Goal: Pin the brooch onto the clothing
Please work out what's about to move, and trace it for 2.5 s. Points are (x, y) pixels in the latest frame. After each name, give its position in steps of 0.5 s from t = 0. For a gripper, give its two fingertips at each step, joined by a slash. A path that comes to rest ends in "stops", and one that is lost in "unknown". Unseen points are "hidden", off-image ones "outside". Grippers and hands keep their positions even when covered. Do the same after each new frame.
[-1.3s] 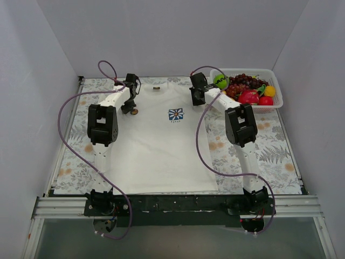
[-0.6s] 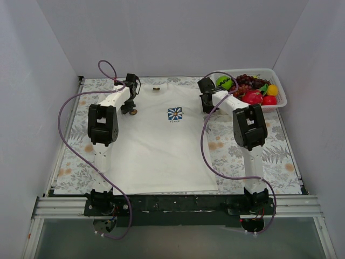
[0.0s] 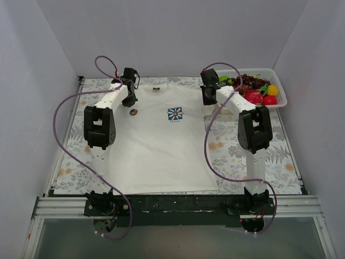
robot's left gripper: (129, 107)/(130, 107) (166, 133)/(166, 133) (172, 154)/(172, 154) (172, 157)/(173, 157) (168, 149)/(174, 149) (159, 117)/(178, 119)
robot's right gripper: (209, 104)/(209, 104) (209, 109)/(209, 109) (214, 114)/(214, 114) (218, 119)/(218, 119) (212, 111)/(212, 111) (200, 100)/(215, 96)

